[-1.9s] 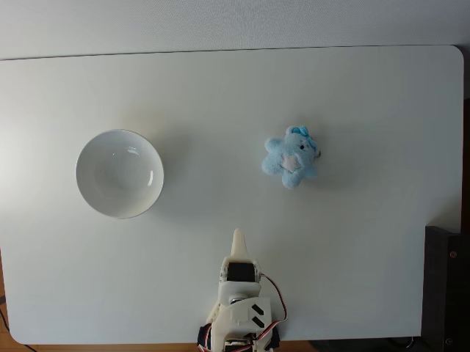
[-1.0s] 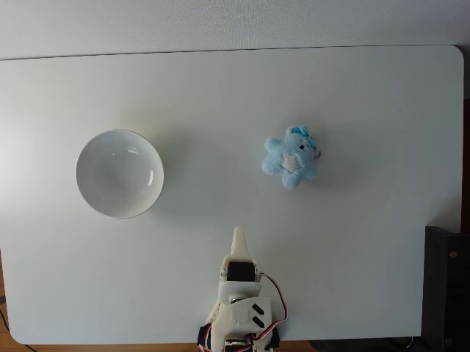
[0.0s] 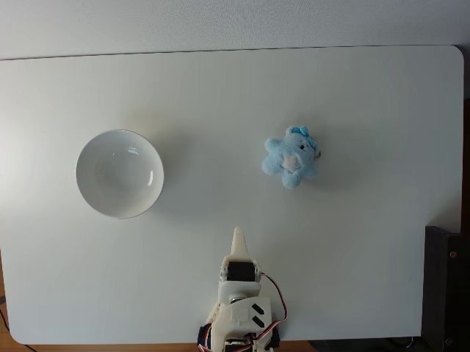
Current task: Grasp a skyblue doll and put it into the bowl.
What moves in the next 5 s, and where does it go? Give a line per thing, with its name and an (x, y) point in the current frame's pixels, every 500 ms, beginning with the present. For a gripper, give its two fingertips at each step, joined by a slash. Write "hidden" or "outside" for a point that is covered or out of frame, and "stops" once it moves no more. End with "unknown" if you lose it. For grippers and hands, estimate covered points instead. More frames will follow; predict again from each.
white robot gripper: (238, 227)/(241, 230) (238, 227)/(241, 230) (238, 227)/(241, 230) (238, 228)/(241, 231) (280, 218)/(285, 225) (298, 194)/(306, 204) (307, 168)/(318, 180) (316, 142)/(330, 155) (304, 146)/(338, 162) (292, 151)/(345, 169) (270, 147)/(324, 161)

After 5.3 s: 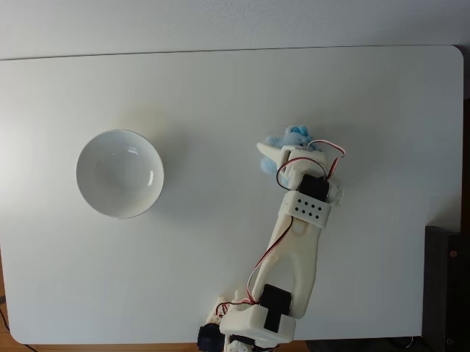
sky-blue plush doll: (290, 157) (290, 152) (294, 146) (295, 135) (257, 132) (167, 137) (119, 141) (71, 145) (68, 153) (94, 163) (106, 165)
white robot gripper: (258, 144)/(311, 156) (278, 142)/(303, 149) (283, 136)/(307, 143) (283, 118)/(316, 127) (240, 113)/(281, 122) (139, 127)/(185, 122) (96, 137)/(134, 125) (53, 148)/(82, 129) (52, 156)/(78, 138) (80, 164)/(105, 152) (92, 165)/(119, 155)

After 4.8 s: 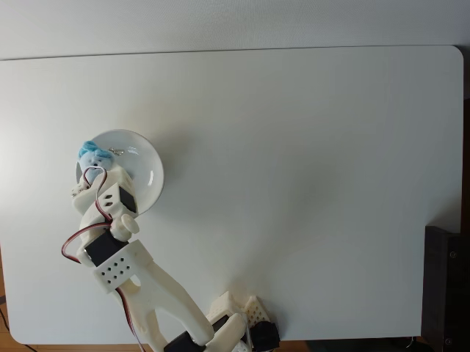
sky-blue plush doll: (102, 168) (112, 161) (111, 162) (124, 175) stops
white robot gripper: (89, 168)/(114, 158) (98, 161)/(127, 151) (72, 175)/(132, 150) (51, 183)/(118, 143) (64, 181)/(130, 148) (122, 180)/(177, 169) (179, 221)/(219, 217) (211, 242)/(239, 242) (225, 230)/(240, 229) stops

